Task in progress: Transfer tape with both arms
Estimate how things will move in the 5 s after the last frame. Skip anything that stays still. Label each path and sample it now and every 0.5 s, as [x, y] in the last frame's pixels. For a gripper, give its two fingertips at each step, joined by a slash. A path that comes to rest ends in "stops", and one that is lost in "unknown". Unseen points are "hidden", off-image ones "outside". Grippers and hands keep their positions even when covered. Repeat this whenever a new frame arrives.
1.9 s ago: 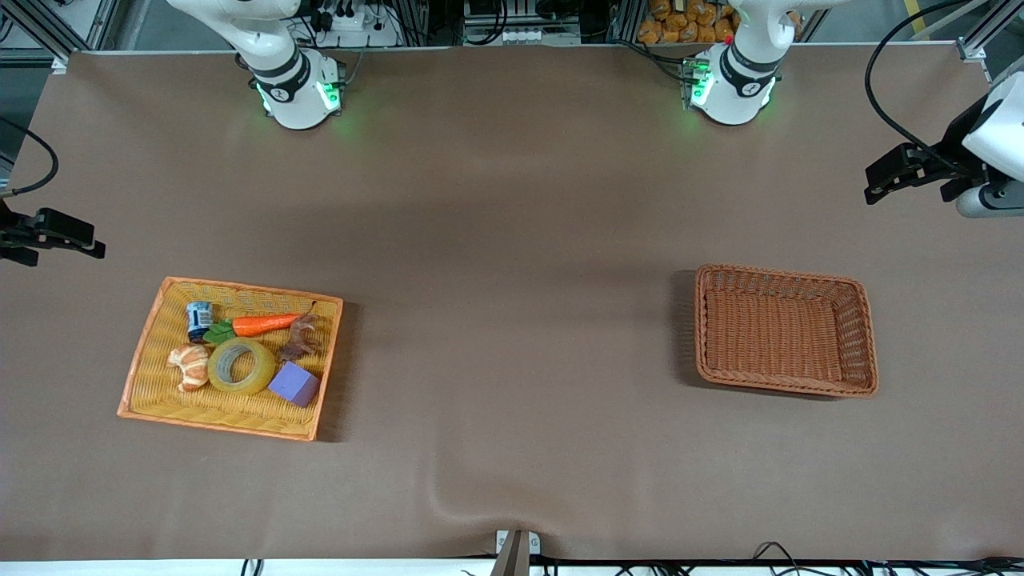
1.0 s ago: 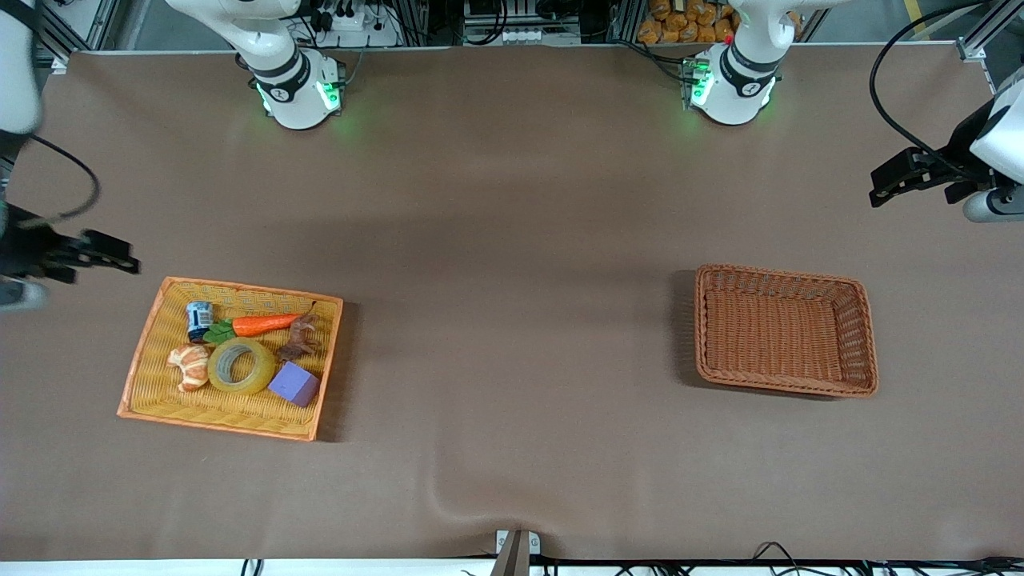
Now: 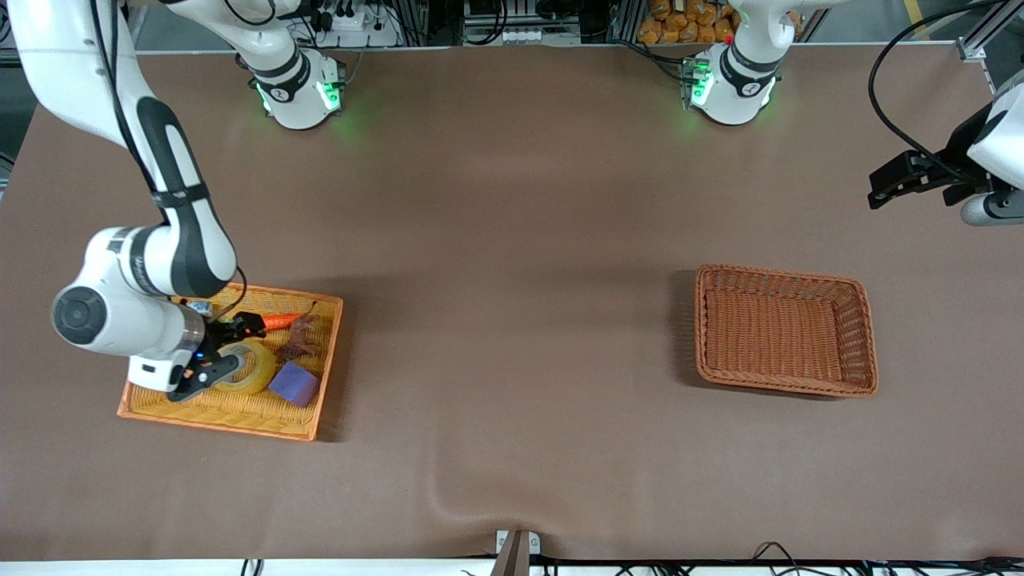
yellow tape roll: [242, 366] [244, 366] [240, 358] [234, 346] [373, 319] [491, 296] [520, 290] stops
robot's left gripper: [873, 204]/[942, 200] [873, 204]/[942, 200] [871, 205]/[940, 201] [870, 207]/[938, 203] [865, 214]/[931, 210] [839, 252]/[901, 250] [785, 280]/[842, 282] [690, 303]/[740, 304] [563, 297]/[609, 297] [532, 300]/[574, 299] [519, 293]/[559, 294]
robot's right gripper: [220, 357]/[260, 334] [235, 371]/[268, 341] [240, 359]/[253, 347] [230, 333]/[239, 325] [383, 299]/[395, 295] [522, 287]/[533, 286] [503, 287]/[529, 286] [330, 316]/[381, 316] [154, 285]/[213, 282] [63, 230]/[129, 227] [47, 229]/[114, 227]

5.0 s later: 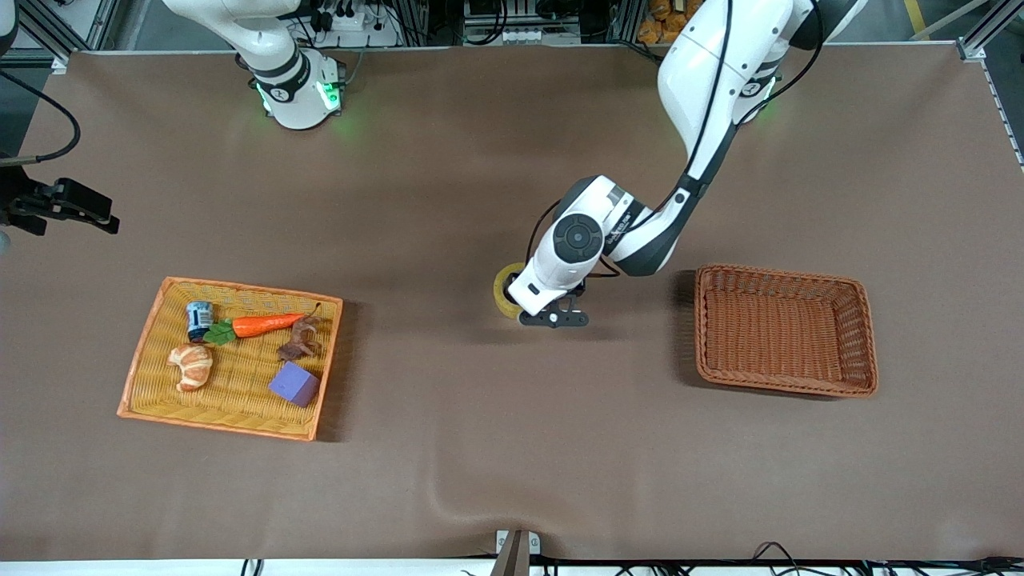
yellow tape roll: [520, 290] [524, 303] [597, 322] [719, 325] [766, 331] [779, 337] stops
robot's left gripper: [519, 293]/[560, 294] [534, 297]/[545, 297] [609, 324]/[621, 323] [757, 333]/[768, 334] [780, 327]/[791, 327] [799, 342]/[821, 345] [836, 339]/[888, 353] [880, 321]/[944, 331] [888, 262]/[956, 267] [891, 237]/[960, 243] [894, 204]/[963, 208]

